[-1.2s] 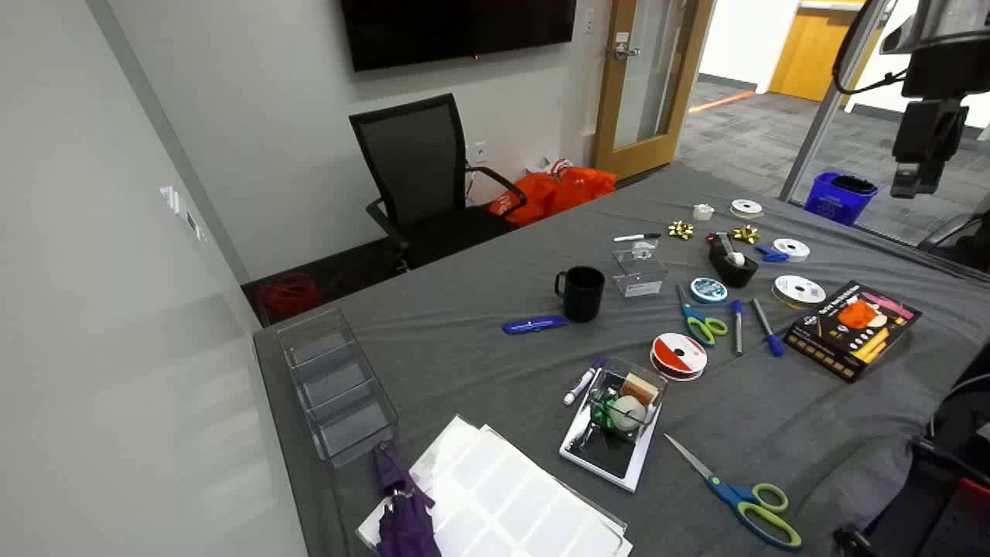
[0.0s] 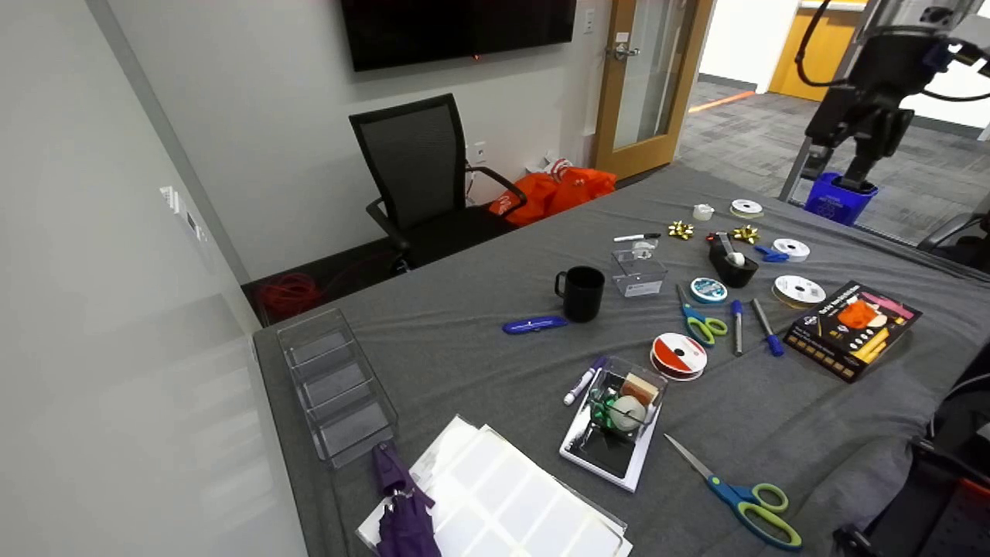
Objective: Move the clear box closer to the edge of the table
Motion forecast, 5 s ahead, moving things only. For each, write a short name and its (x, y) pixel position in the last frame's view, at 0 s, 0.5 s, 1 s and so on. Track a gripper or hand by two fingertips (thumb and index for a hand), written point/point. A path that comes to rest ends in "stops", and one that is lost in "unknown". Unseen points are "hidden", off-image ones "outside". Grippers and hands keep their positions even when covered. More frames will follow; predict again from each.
human hand: outside (967, 234)/(954, 243) (945, 235)/(931, 244) (964, 198)/(951, 208) (972, 177)/(960, 188) (959, 202)/(945, 211) (957, 221)/(942, 227) (953, 228)/(938, 236) (953, 229)/(938, 237) (961, 223)/(948, 232) (985, 203)/(979, 215)
gripper: (848, 184)/(812, 177) (763, 200)/(715, 189) (722, 215)/(674, 198) (715, 219)/(668, 202) (711, 224)/(666, 205) (695, 255)/(659, 235) (678, 274)/(650, 252) (668, 288)/(644, 264) (661, 291)/(645, 274) (653, 284)/(649, 280) (652, 277)/(651, 276)

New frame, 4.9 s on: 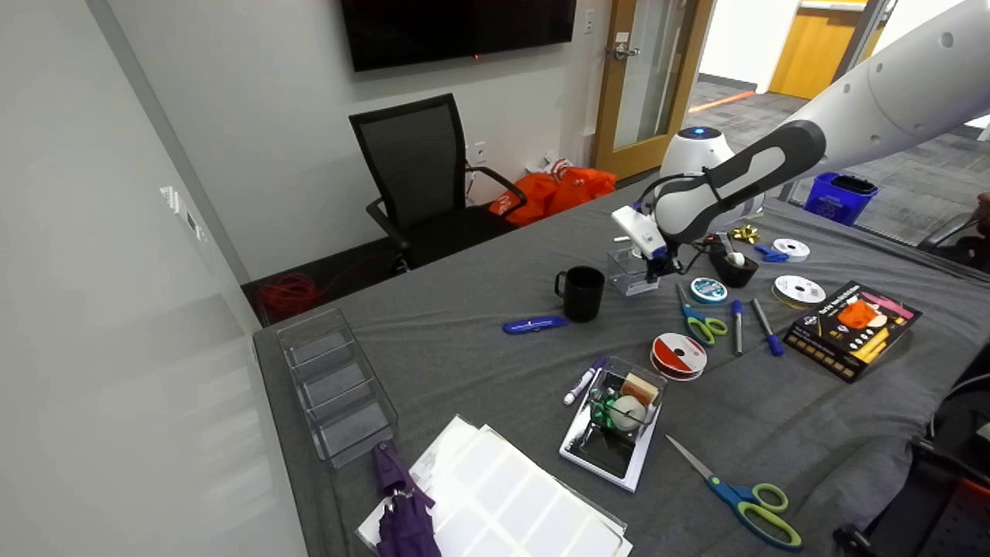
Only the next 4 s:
small clear plastic box: (633, 271) (647, 258) (677, 288) (711, 326) (739, 358) (749, 369) (752, 374) (756, 376) (760, 378)
gripper: (651, 280)/(650, 279) (667, 266)/(665, 265) (707, 282)/(705, 281) (740, 329)/(738, 327) (776, 363)/(773, 362) (773, 363)/(771, 362) (783, 370)/(781, 370) (803, 374)/(773, 364) (825, 386)/(771, 372)

